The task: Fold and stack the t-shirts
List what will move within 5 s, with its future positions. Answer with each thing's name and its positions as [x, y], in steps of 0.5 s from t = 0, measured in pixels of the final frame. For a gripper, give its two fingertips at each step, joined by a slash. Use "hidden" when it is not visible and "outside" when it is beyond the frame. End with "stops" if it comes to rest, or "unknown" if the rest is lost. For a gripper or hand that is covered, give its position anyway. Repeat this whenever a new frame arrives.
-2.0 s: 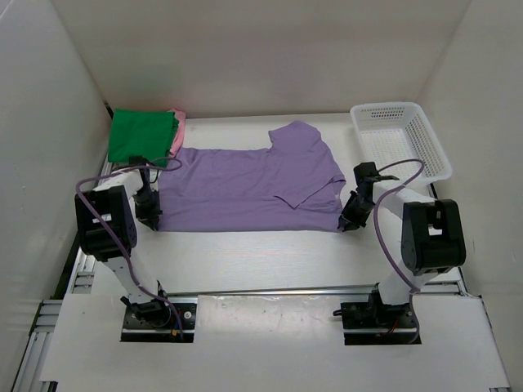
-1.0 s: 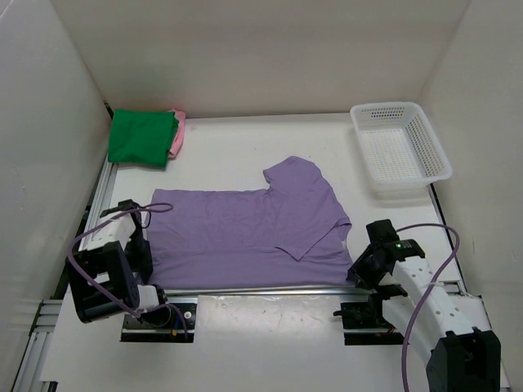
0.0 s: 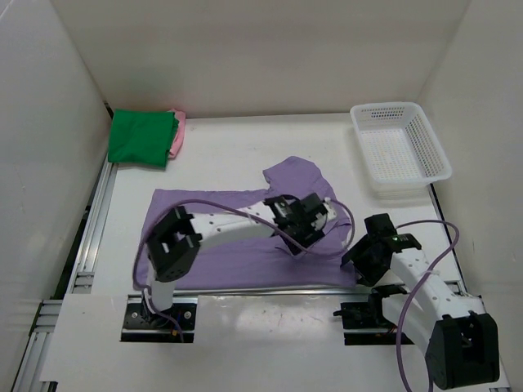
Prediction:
robot's left gripper: [285, 229]/[297, 246] [298, 251]/[302, 258] [298, 256]/[298, 256] [291, 241]/[291, 241] [269, 215]/[279, 225] [155, 212]/[178, 215] [128, 278]/[150, 274] [115, 252]/[143, 246] [137, 196]/[159, 191] [150, 186]/[171, 183] [152, 197]/[167, 195]
robot's right gripper: [343, 266]/[357, 281] [340, 262]/[351, 277] [344, 266]/[349, 273] [347, 270]/[347, 270] [347, 270]/[348, 271] [353, 265]/[366, 278] [353, 283]/[353, 283] [352, 243]/[371, 263] [316, 138]/[339, 146] [299, 156]/[319, 162] [303, 167]/[307, 168]

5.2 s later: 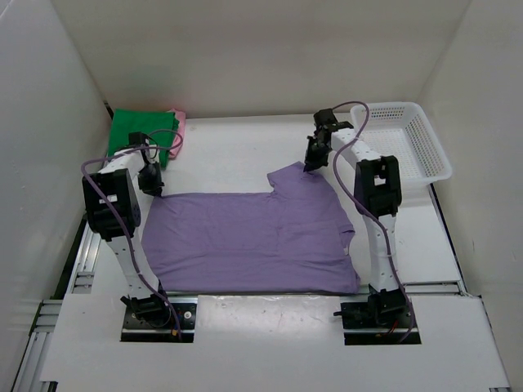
purple t-shirt: [253, 238] [249, 244] [248, 250] [247, 255] stops
robot's left gripper: [159, 196]/[160, 196] [155, 199]/[155, 199] [149, 227]/[149, 227] [147, 229]/[147, 229] [148, 191]/[148, 191] [150, 220]/[150, 220] [139, 240]/[153, 236] [140, 230]/[153, 228] [149, 235]/[162, 234] [134, 219]/[148, 217] [140, 237]/[158, 234]
robot's right gripper: [305, 171]/[305, 171] [310, 193]/[310, 193] [329, 236]/[329, 236] [330, 243]/[330, 243] [322, 192]/[322, 192] [336, 228]/[336, 228] [332, 239]/[332, 239] [334, 242]/[334, 242] [339, 244]/[339, 244] stops

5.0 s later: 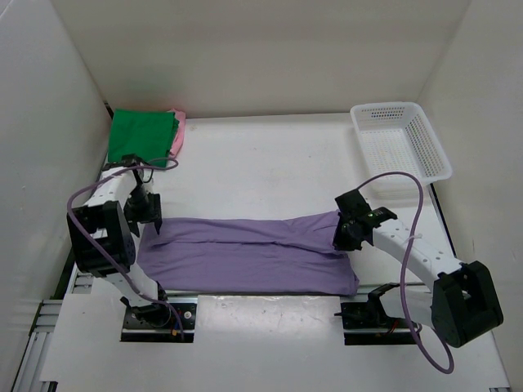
robot's left gripper: [140, 235]/[158, 233] [154, 242]/[157, 242] [149, 235]/[149, 235] [144, 243]/[146, 243] [136, 186]/[156, 188] [278, 223]/[288, 232] [303, 225]/[312, 233] [301, 231]/[308, 238] [302, 236]/[306, 239] [303, 238]/[303, 238] [302, 227]/[302, 227]
robot's right gripper: [337, 247]/[337, 247] [337, 246]/[337, 246] [338, 241]/[338, 241] [338, 249]/[338, 249] [334, 258]/[334, 258] [334, 260]/[334, 260] [334, 261]/[334, 261] [339, 250]/[350, 259] [335, 248]/[346, 254] [336, 251]/[336, 251] [339, 245]/[339, 245]

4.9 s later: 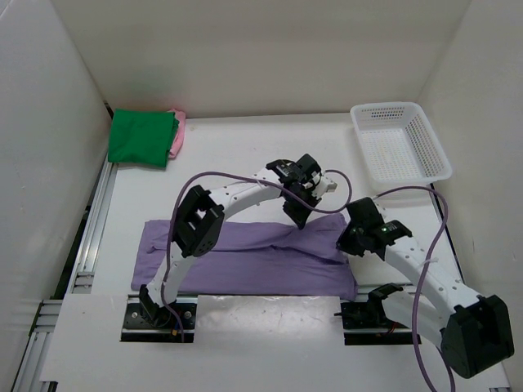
robot's left gripper: [303, 228]/[303, 228] [296, 232]/[300, 236] [302, 230]/[308, 236] [300, 235]/[306, 240] [301, 234]/[306, 239] [302, 235]/[304, 237] [305, 232]/[305, 232] [289, 228]/[289, 228] [286, 227]/[286, 227] [282, 231]/[282, 231] [286, 234]/[286, 234]
robot's right gripper: [339, 246]/[339, 246] [341, 243]/[341, 243] [341, 249]/[341, 249] [340, 248]/[340, 248] [340, 249]/[340, 249] [340, 249]/[340, 249] [342, 248]/[342, 248] [339, 234]/[339, 234] [334, 226]/[346, 233] [333, 232]/[346, 240] [327, 226]/[344, 233]

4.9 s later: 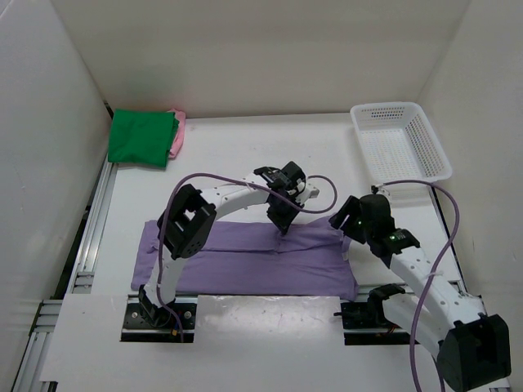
robot's right gripper: [331, 219]/[346, 228] [328, 230]/[341, 233] [331, 238]/[333, 238] [333, 253]/[333, 253] [338, 232]/[338, 232] [337, 240]/[343, 244] [343, 225]/[351, 229] [331, 230]/[340, 233] [335, 229]/[335, 229] [338, 223]/[338, 223] [340, 227]/[340, 227]

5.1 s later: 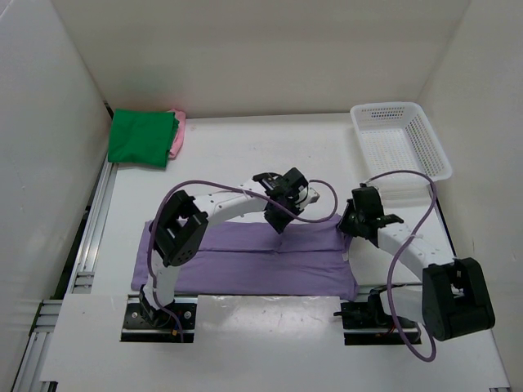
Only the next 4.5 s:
purple t-shirt: [246, 259] [246, 259] [246, 255] [239, 222] [239, 218] [242, 211] [255, 192] [256, 190] [256, 190] [264, 199]
robot's left gripper: [281, 233]/[281, 233] [228, 208]/[229, 208] [151, 227]/[152, 227] [128, 217]/[129, 217] [118, 215]/[144, 209] [103, 179]/[132, 171] [119, 183]/[147, 175] [107, 210]/[140, 203] [124, 222]/[155, 218] [141, 224]/[170, 223]
robot's right gripper: [338, 225]/[341, 226] [340, 214]/[343, 216] [324, 218]/[325, 219] [296, 140]/[302, 142] [300, 184]/[311, 191] [295, 145]/[299, 148] [286, 118]/[302, 126] [287, 218]/[305, 227] [253, 254]/[263, 264] [270, 269]/[270, 269]

